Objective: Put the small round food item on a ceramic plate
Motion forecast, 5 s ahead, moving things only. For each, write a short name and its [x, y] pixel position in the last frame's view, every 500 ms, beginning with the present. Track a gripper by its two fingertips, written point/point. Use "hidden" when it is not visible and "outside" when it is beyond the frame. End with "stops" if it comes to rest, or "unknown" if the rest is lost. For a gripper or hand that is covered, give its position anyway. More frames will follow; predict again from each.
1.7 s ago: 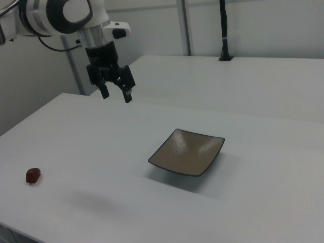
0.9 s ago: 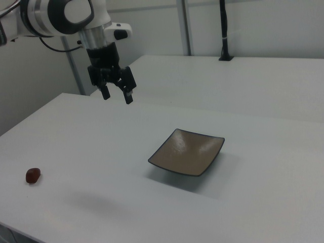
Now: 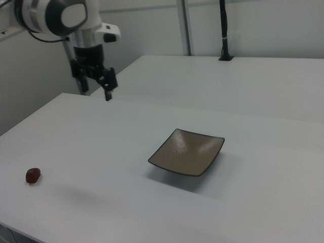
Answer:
small reddish-brown food item: [33, 176] [33, 176] [33, 176] [33, 176] [33, 176] [33, 176] [34, 175] [34, 174] [35, 172] [52, 143] [84, 129]
gripper: [110, 100]/[88, 92] [61, 102]/[36, 99] [35, 125]/[9, 123] [26, 153]/[1, 152] [31, 163]/[8, 162] [38, 169]/[16, 168] [42, 173]/[21, 173] [40, 178]/[27, 178] [36, 176]/[33, 176] [48, 148]/[46, 148] [80, 118]/[78, 118]

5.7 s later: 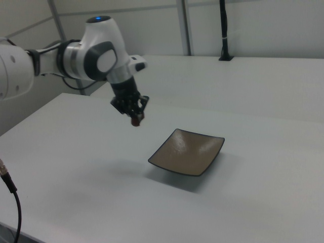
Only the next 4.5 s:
small reddish-brown food item: [137, 118] [164, 134] [190, 149] [189, 153] stops
gripper: [138, 121]/[135, 121] [175, 140]/[171, 140] [193, 152]/[190, 152] [195, 156]/[184, 155] [201, 154]/[177, 153] [193, 122]/[170, 121] [157, 94]/[131, 93] [125, 96]/[102, 91] [124, 102]/[102, 98] [126, 102]/[104, 98]

